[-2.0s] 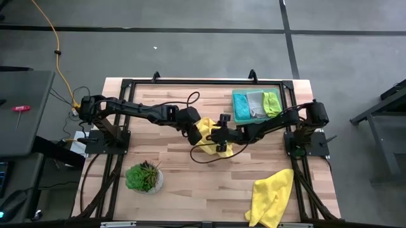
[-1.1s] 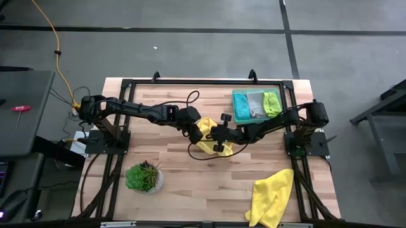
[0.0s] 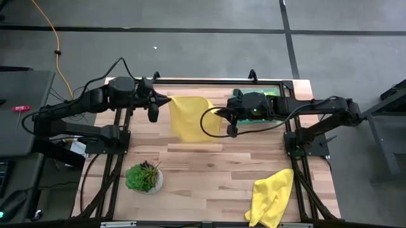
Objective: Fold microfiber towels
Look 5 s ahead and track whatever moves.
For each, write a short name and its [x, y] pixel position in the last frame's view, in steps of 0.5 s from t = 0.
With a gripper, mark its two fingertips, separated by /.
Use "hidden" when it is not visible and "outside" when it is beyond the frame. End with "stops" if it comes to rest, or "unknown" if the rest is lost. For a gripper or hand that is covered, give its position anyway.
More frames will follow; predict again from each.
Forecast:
yellow microfiber towel: [194, 118] [198, 120] [198, 121] [199, 135] [200, 163] [193, 152] [196, 146] [197, 141] [197, 137] stops
robot's left gripper: [171, 99]/[171, 99] [175, 102]/[175, 102] [176, 103]/[176, 103] [173, 120]/[173, 120] [166, 159]/[166, 159] [167, 125]/[167, 125] [176, 125]/[176, 125] [174, 117]/[175, 117] [172, 110]/[173, 111] [171, 112]/[174, 116] [172, 143]/[172, 149]
robot's right gripper: [216, 113]/[216, 113] [216, 116]/[216, 116] [216, 116]/[216, 116] [219, 131]/[219, 131] [224, 162]/[224, 162] [217, 136]/[217, 136] [220, 123]/[220, 123] [223, 116]/[223, 116] [223, 109]/[227, 107] [220, 116]/[225, 109] [225, 148]/[226, 140]

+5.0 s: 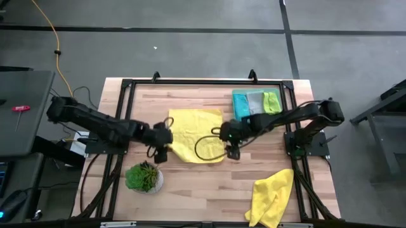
robot's left gripper: [172, 143]/[172, 149] [173, 156]/[173, 161] [175, 157]/[175, 158] [188, 140]/[188, 140] [183, 141]/[183, 142] [180, 145]/[181, 149] [183, 139]/[187, 143] [183, 142]/[187, 145] [185, 147]/[188, 149] [186, 148]/[189, 151] [187, 152]/[187, 152]
robot's right gripper: [225, 148]/[226, 140] [226, 152]/[227, 144] [224, 151]/[225, 143] [220, 149]/[223, 141] [220, 148]/[222, 139] [219, 147]/[222, 139] [219, 147]/[221, 139] stops

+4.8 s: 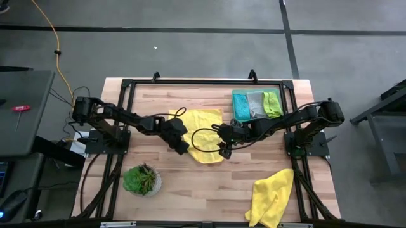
robot's left gripper: [187, 152]/[187, 153] [187, 152]/[187, 153] [186, 148]/[187, 151] [189, 143]/[185, 151] [191, 139]/[187, 146] [192, 139]/[188, 146] [192, 140]/[190, 145] [192, 139]/[189, 145] [192, 139]/[191, 141] [190, 135]/[190, 135] [173, 153]/[173, 153]

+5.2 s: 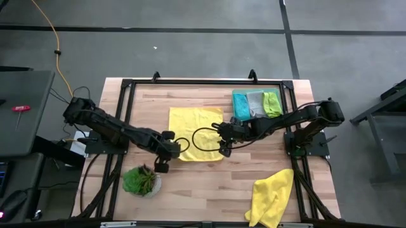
robot's left gripper: [172, 157]/[172, 157] [171, 156]/[171, 157] [171, 156]/[171, 157] [171, 156]/[171, 157] [169, 162]/[169, 163] [173, 144]/[173, 144] [173, 127]/[173, 127] [175, 122]/[175, 122] [174, 120]/[175, 120] [174, 117]/[174, 118] [175, 111]/[178, 116]
robot's right gripper: [218, 142]/[221, 134] [230, 162]/[228, 153] [224, 162]/[221, 153] [222, 158]/[221, 155] [226, 162]/[226, 162] [223, 141]/[223, 141] [226, 124]/[226, 124] [227, 121]/[227, 121] [228, 121]/[228, 121] [226, 118]/[229, 116] [225, 120]/[230, 115]

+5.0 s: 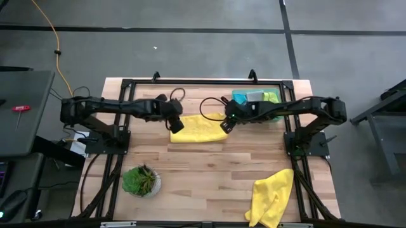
yellow microfiber towel: [198, 128] [198, 128] [198, 128] [198, 128] [198, 128] [198, 129] [197, 131] [197, 133] [199, 138] stops
robot's left gripper: [175, 111]/[178, 116] [183, 122]/[184, 128] [175, 137]/[175, 142] [175, 140]/[175, 145] [175, 138]/[175, 144] [173, 141]/[173, 146] [172, 143]/[172, 148] [170, 151]/[170, 151] [172, 148]/[172, 148] [173, 136]/[173, 137] [173, 135]/[173, 135]
robot's right gripper: [225, 120]/[230, 115] [222, 136]/[223, 130] [220, 139]/[220, 132] [226, 143]/[225, 137] [226, 142]/[225, 139] [225, 146]/[224, 139] [225, 144]/[224, 140] [225, 148]/[225, 148] [225, 141]/[225, 141] [227, 135]/[227, 135] [227, 132]/[227, 132]

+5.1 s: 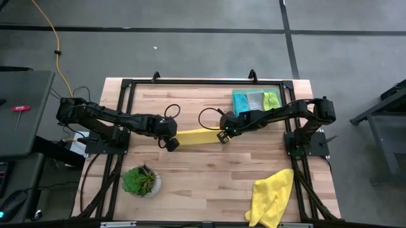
yellow microfiber towel: [199, 136] [200, 136] [201, 136] [201, 136] [201, 136] [200, 135] [200, 134] [206, 138] stops
robot's left gripper: [173, 134]/[173, 135] [170, 130]/[172, 133] [164, 130]/[167, 133] [161, 136]/[164, 140] [163, 138]/[166, 141] [168, 142]/[171, 145] [173, 139]/[175, 142] [174, 141]/[177, 145] [189, 142]/[190, 146] [190, 137]/[190, 139] [196, 144]/[196, 144]
robot's right gripper: [227, 132]/[227, 132] [225, 131]/[229, 128] [235, 137]/[240, 134] [228, 135]/[233, 134] [225, 137]/[230, 136] [222, 135]/[226, 135] [221, 134]/[225, 134] [227, 141]/[227, 141] [241, 142]/[241, 142] [235, 140]/[235, 140] [218, 142]/[218, 142]

